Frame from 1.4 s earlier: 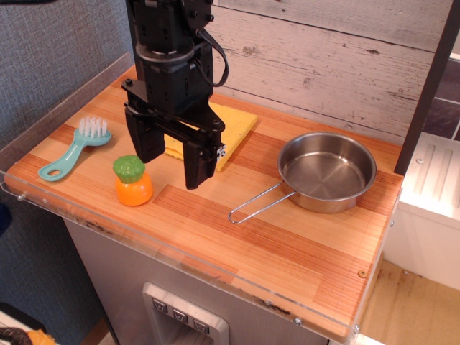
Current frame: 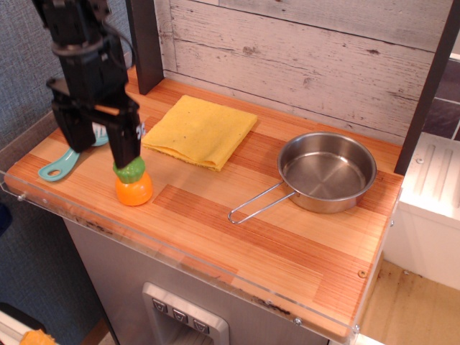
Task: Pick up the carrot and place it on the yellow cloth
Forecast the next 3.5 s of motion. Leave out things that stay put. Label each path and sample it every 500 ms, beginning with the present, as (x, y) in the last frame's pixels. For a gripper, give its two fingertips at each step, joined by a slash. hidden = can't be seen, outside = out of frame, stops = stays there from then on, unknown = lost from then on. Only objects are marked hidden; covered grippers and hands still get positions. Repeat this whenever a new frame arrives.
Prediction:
orange toy carrot with green top: (132, 181) (132, 181) (135, 179) (139, 170) (167, 131) (194, 127) stops
black robot gripper: (83, 149)/(126, 164) (97, 173)/(138, 191) (109, 174)/(141, 189) (118, 165)/(145, 176) (144, 127)/(173, 136) (173, 123)/(202, 132) (173, 121)/(211, 132) (164, 105)/(204, 116)

